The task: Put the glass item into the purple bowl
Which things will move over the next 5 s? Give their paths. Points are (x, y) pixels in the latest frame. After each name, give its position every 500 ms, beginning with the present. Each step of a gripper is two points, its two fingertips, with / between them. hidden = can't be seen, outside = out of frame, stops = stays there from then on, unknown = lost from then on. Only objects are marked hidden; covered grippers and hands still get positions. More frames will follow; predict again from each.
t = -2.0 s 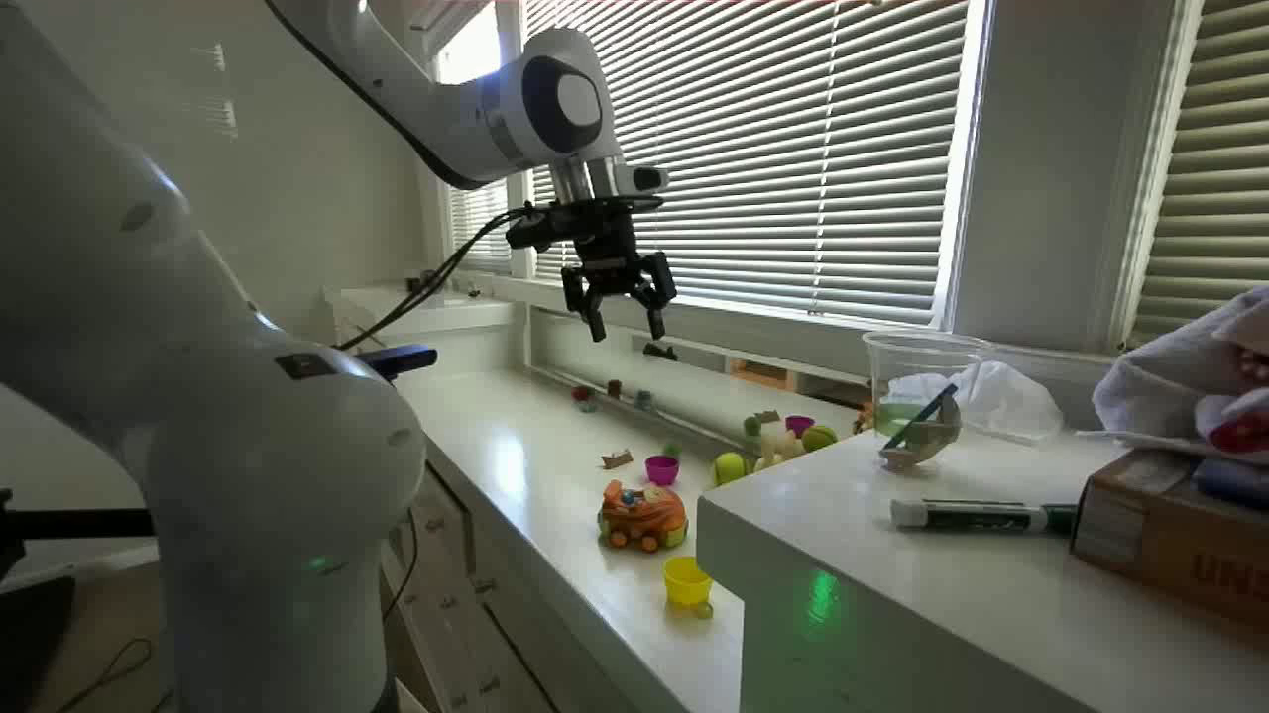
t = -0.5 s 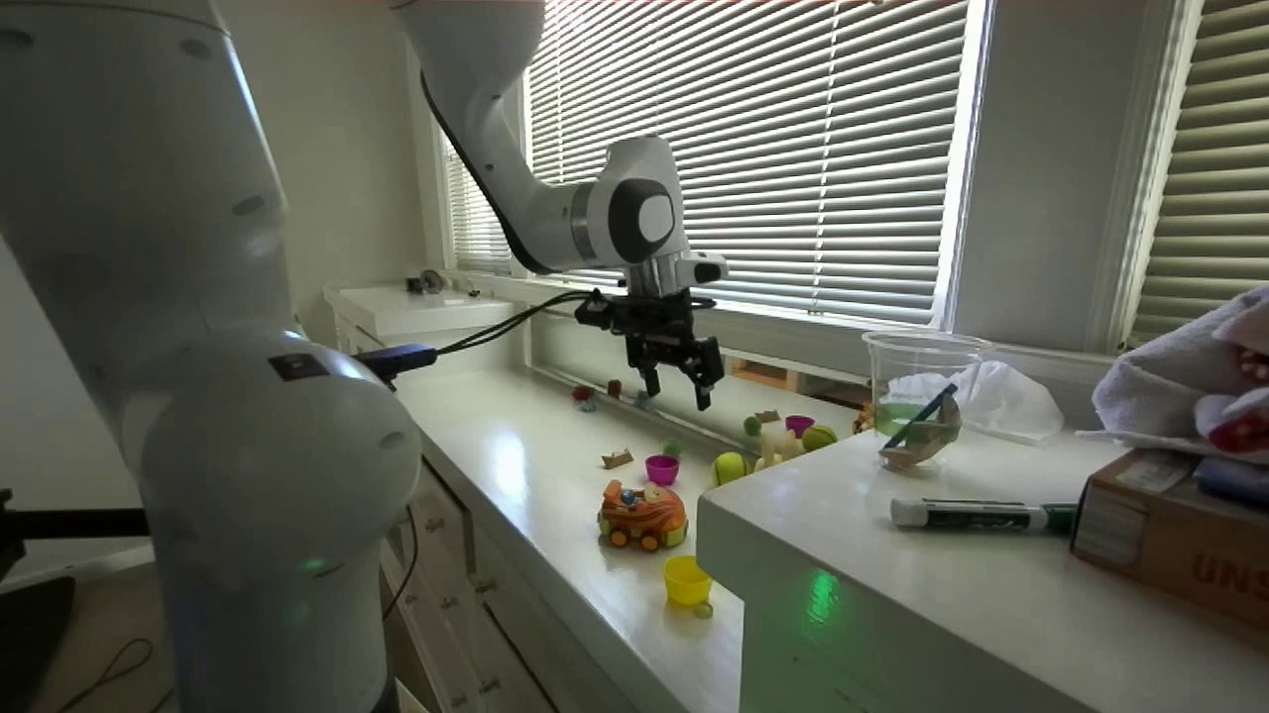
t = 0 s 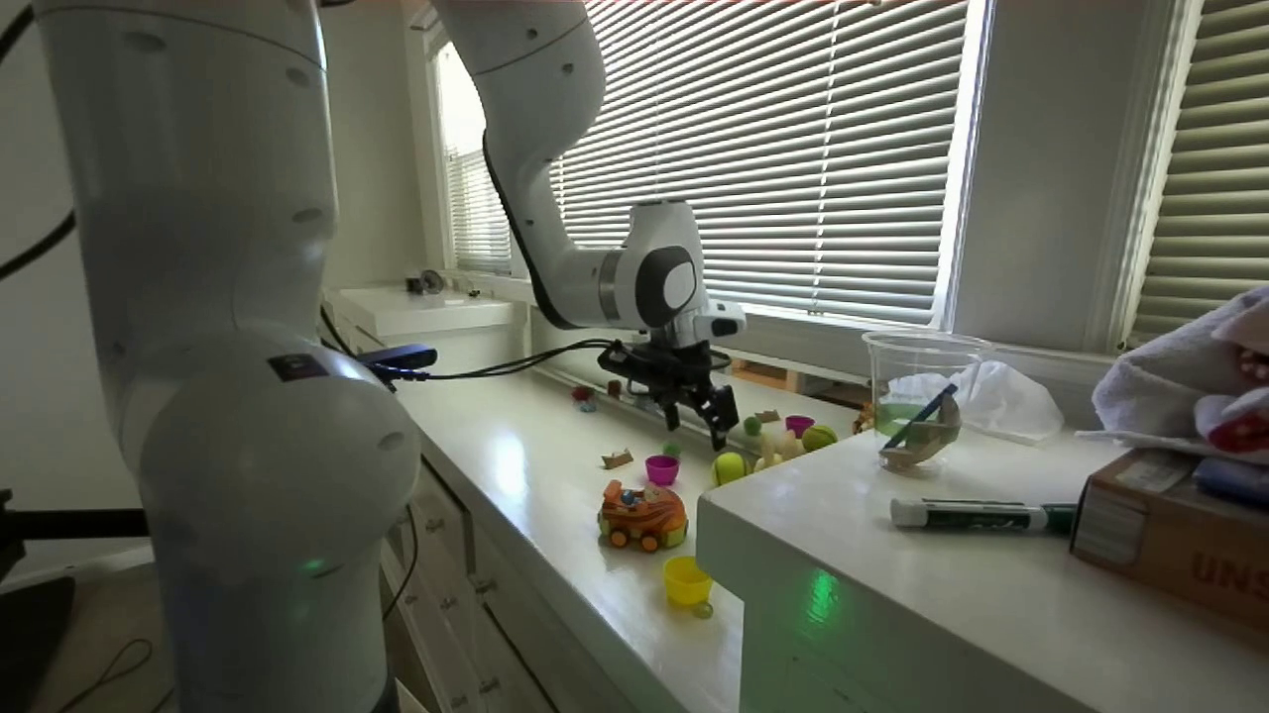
gripper: (718, 446)/(676, 429) (733, 461)/(690, 444) (735, 472)/(691, 454) (732, 487)/(690, 469) (730, 492)/(688, 474) (735, 493)/(693, 477) (728, 495)/(697, 482) (727, 494)/(700, 483) (722, 491)/(714, 487) (723, 494)/(704, 486) (713, 492)/(696, 487)

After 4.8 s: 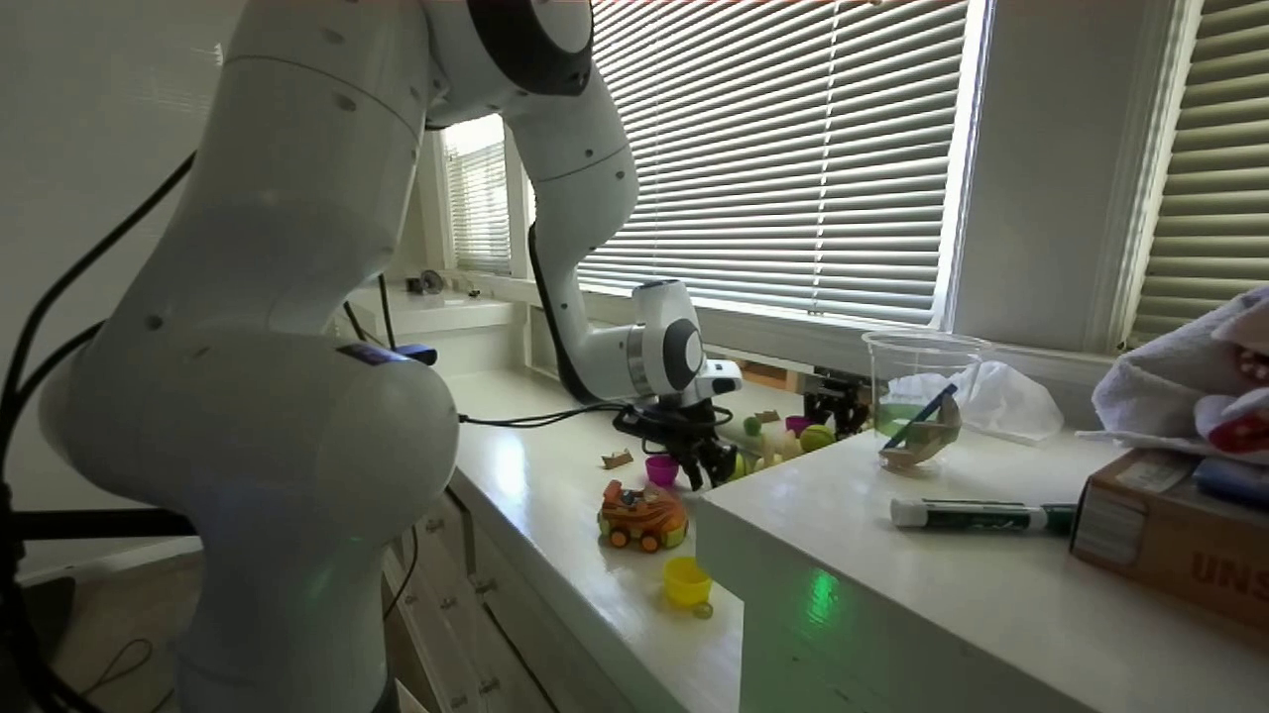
gripper: (719, 494)/(697, 486) (706, 491)/(698, 488) (706, 490)/(698, 487) (694, 462)/(687, 460) (671, 438)/(663, 436) (660, 441)/(656, 440) (686, 444)/(670, 438) (703, 435)/(668, 422) (715, 434)/(675, 421) (722, 445)/(680, 432) (730, 459)/(688, 445)

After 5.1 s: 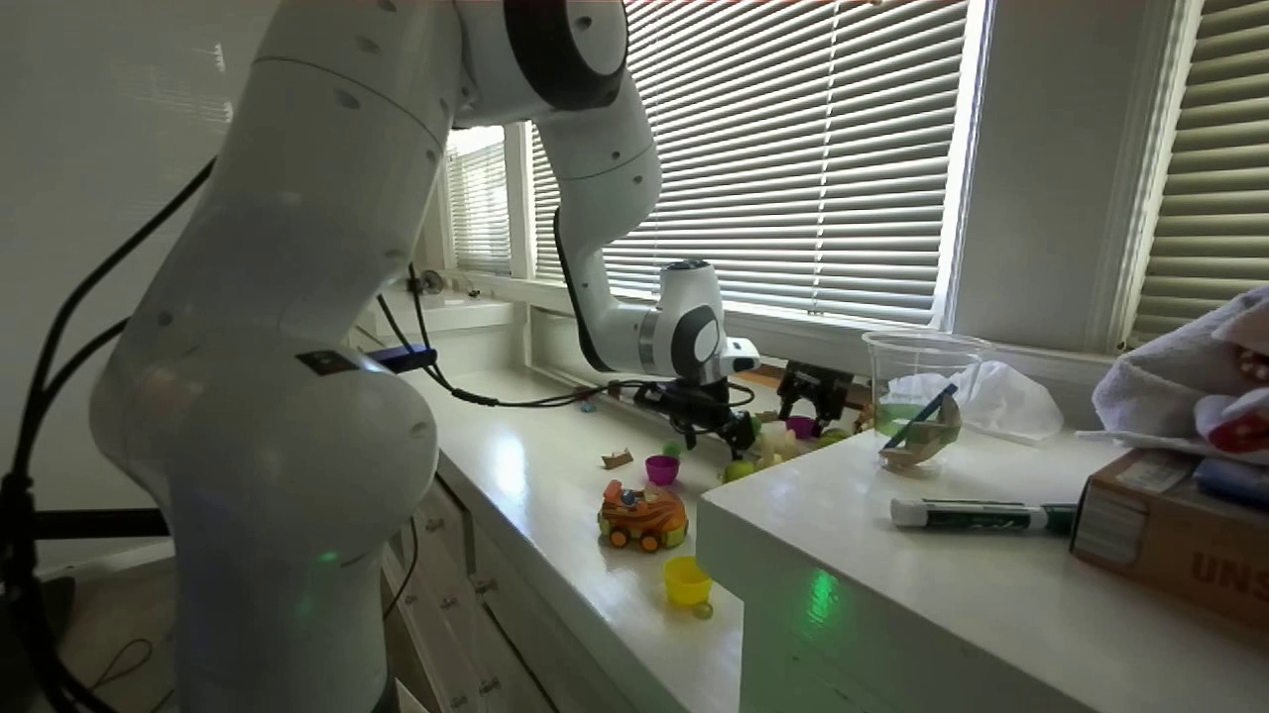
small clear glass item: (718, 471) (718, 471) (718, 471) (718, 471) (718, 471) (718, 471) (718, 471) (717, 470) (704, 452) (675, 440) (661, 438)
gripper: (735, 461)/(693, 447) (737, 455)/(695, 442) (740, 464)/(698, 451) (744, 472)/(705, 460) (738, 478)/(704, 468) (737, 477)/(706, 467) (729, 476)/(716, 472) (728, 476)/(719, 473) (708, 453)/(698, 450) (673, 433)/(663, 431) (664, 438)/(655, 436)

